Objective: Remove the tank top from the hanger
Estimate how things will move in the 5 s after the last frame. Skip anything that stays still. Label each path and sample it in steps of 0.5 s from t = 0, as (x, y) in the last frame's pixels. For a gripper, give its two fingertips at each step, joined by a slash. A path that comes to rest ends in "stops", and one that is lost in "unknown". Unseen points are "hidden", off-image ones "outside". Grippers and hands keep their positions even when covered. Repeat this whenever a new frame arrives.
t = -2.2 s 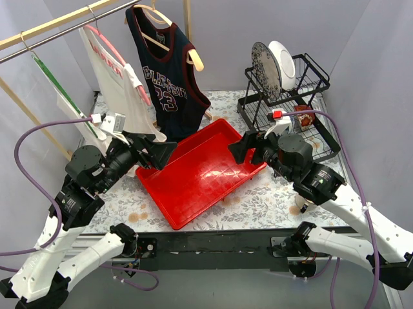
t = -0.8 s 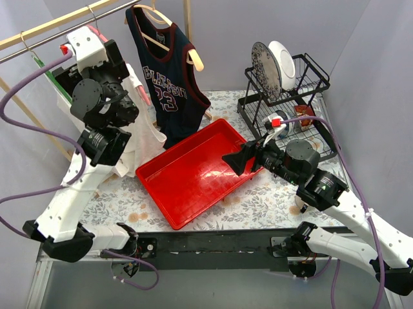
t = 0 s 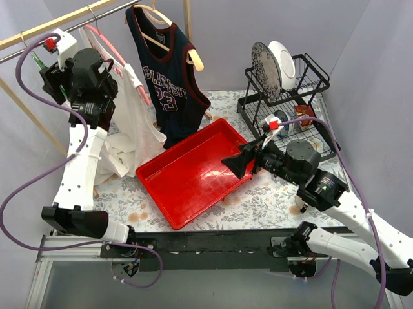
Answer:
green hanger: (65, 95) (65, 95) (65, 87) (70, 83) (77, 95) (76, 115) (76, 129) (90, 139) (100, 142) (104, 144) (108, 145)
white thin-strap camisole: (90, 138) (90, 138) (92, 138) (95, 134) (102, 139) (105, 148) (112, 157) (119, 167) (124, 170) (129, 169) (133, 167)
robot's left gripper: (42, 88)/(58, 75) (50, 96)/(60, 88) (56, 87)/(64, 81) (54, 78)/(63, 71) (61, 90)/(70, 83) (58, 116)/(67, 108) (56, 141)/(64, 135) (75, 143)/(83, 140) (81, 143)/(90, 140) (88, 143)/(97, 141) (91, 143)/(99, 142)
robot's right gripper: (222, 159)/(237, 147) (219, 160)/(234, 148) (217, 162)/(231, 150) (215, 158)/(227, 146) (189, 134)/(200, 121) (139, 119)/(149, 106) (106, 126)/(117, 112) (107, 128)/(124, 109) (125, 109)/(142, 96) (139, 99)/(146, 95) (160, 86)/(160, 86)

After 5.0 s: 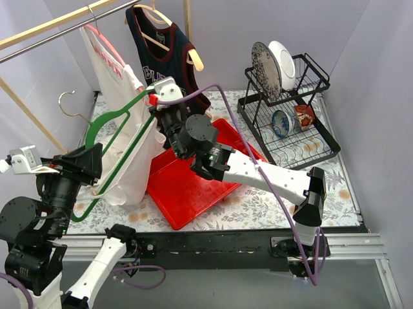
green hanger: (108, 145) (118, 142) (120, 130) (119, 117) (117, 111) (114, 107) (104, 109) (91, 107) (72, 110) (61, 122) (61, 126)
white thin-strap camisole: (134, 167) (141, 165) (138, 173) (134, 185) (134, 191) (135, 196) (142, 198) (143, 201) (144, 203) (158, 166) (178, 169)
robot's left gripper: (91, 143)/(100, 142) (101, 142)/(110, 142) (94, 131)/(102, 130) (93, 123)/(98, 121) (101, 113)/(107, 111) (93, 111)/(100, 107) (84, 116)/(91, 111) (75, 116)/(82, 111) (52, 123)/(59, 117) (45, 136)/(52, 129) (41, 140)/(48, 132)
robot's right gripper: (162, 84)/(162, 84) (176, 74)/(176, 74) (193, 105)/(193, 105) (162, 148)/(162, 148) (131, 188)/(132, 161) (117, 192)/(117, 192) (129, 213)/(129, 213) (130, 219)/(130, 219) (116, 195)/(116, 195) (139, 97)/(139, 97) (186, 132)/(186, 132)

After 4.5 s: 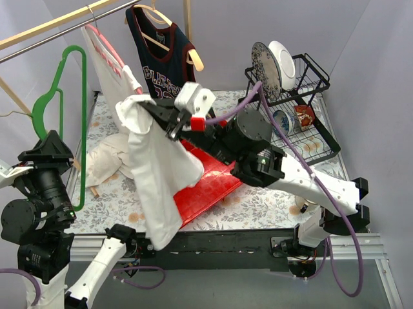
green hanger: (61, 122) (61, 126) (62, 130) (64, 128) (67, 117) (70, 105) (71, 100) hidden hidden hidden hidden
white thin-strap camisole: (158, 166) (178, 169) (198, 172) (208, 174) stops
robot's left gripper: (45, 136)/(52, 129) (41, 140)/(48, 132) (45, 140)/(53, 132) (52, 138)/(61, 131) (62, 128)/(71, 121) (52, 107)/(61, 100) (54, 88)/(63, 81) (34, 81)/(44, 74) (36, 88)/(45, 81) (26, 95)/(54, 75) (25, 79)/(58, 57)
robot's right gripper: (139, 97)/(139, 97) (186, 132)/(186, 132) (205, 136)/(205, 136) (209, 144)/(230, 137) (209, 139)/(230, 130) (208, 133)/(229, 124) (212, 132)/(232, 123) (218, 131)/(238, 120) (219, 131)/(239, 120) (218, 132)/(238, 121) (215, 138)/(233, 127)

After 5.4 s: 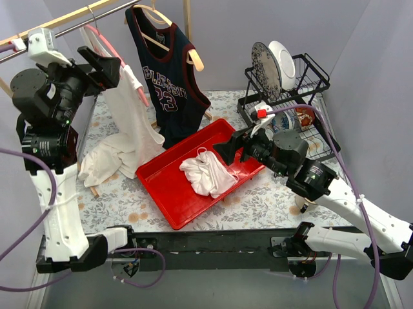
pink hanger: (116, 64) (116, 64) (116, 64) (119, 63) (124, 58) (123, 59) (123, 59) (123, 59) (125, 59) (120, 53) (117, 50)
white wide-strap tank top: (124, 124) (124, 124) (124, 124) (125, 123) (127, 120) (127, 120) (127, 120) (127, 120) (128, 120) (123, 118) (120, 116)
robot's left gripper: (91, 65)/(118, 58) (102, 63)/(122, 53) (109, 59)/(124, 51) (114, 51)/(120, 47) (115, 37)/(116, 36) (106, 50)/(119, 39) (111, 54)/(122, 42) (118, 49)/(126, 40) (121, 44)/(125, 39) (126, 46)/(127, 44) (127, 43)/(127, 41)
robot's right gripper: (214, 145)/(231, 134) (216, 148)/(232, 137) (215, 150)/(230, 139) (217, 151)/(232, 140) (223, 148)/(238, 135) (223, 148)/(238, 135) (226, 149)/(241, 136) (226, 149)/(240, 136) (223, 149)/(238, 136) (224, 148)/(238, 135) (218, 149)/(232, 135)

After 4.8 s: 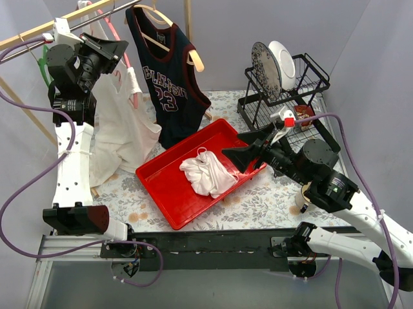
pink hanger: (116, 49) (118, 53) (119, 58) (120, 67) (120, 67) (120, 74) (121, 82) (121, 87) (121, 91) (135, 103) (152, 126)
white wide-strap tank top: (119, 116) (120, 117) (121, 118) (119, 122) (119, 122) (119, 127) (119, 132) (118, 135) (118, 137) (132, 139) (147, 145)
robot's left gripper: (125, 43)/(126, 42) (130, 45)/(131, 44) (130, 52)/(131, 51) (132, 64)/(133, 63) (132, 64)/(133, 63) (132, 74)/(133, 73) (133, 83)/(134, 83) (134, 88)/(135, 88) (133, 88)/(134, 87) (149, 110)/(150, 110) (161, 132)/(161, 132)
robot's right gripper: (222, 149)/(236, 135) (212, 149)/(226, 135) (194, 150)/(207, 134) (166, 133)/(177, 110) (158, 141)/(168, 117) (133, 148)/(143, 123) (134, 136)/(145, 118) (129, 136)/(129, 136) (133, 161)/(133, 161) (162, 140)/(162, 140) (172, 147)/(172, 147)

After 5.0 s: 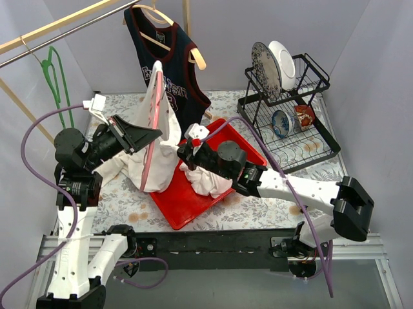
pink hanger: (152, 126) (154, 142) (150, 159) (150, 164) (149, 164) (146, 164) (101, 141) (69, 126) (67, 123) (72, 123) (72, 123)
white wide-strap tank top: (147, 145) (153, 147) (157, 154) (159, 156) (159, 151) (160, 145) (164, 128) (182, 118) (203, 112) (206, 124) (200, 148)
robot's left gripper: (160, 131)/(161, 131) (163, 150)/(163, 150) (159, 168)/(160, 168) (159, 172)/(160, 172) (154, 189)/(154, 189) (144, 204)/(144, 206) (121, 211)/(121, 214) (94, 183)/(95, 185) (99, 169)/(100, 171) (104, 165)/(105, 166) (100, 160)/(101, 161)
robot's right gripper: (171, 147)/(171, 147) (180, 149)/(188, 139) (177, 137)/(188, 122) (163, 136)/(171, 124) (172, 100)/(172, 100) (177, 78)/(177, 78) (159, 63)/(159, 63) (181, 10)/(181, 10) outside (206, 2)/(206, 2) (185, 73)/(185, 73)

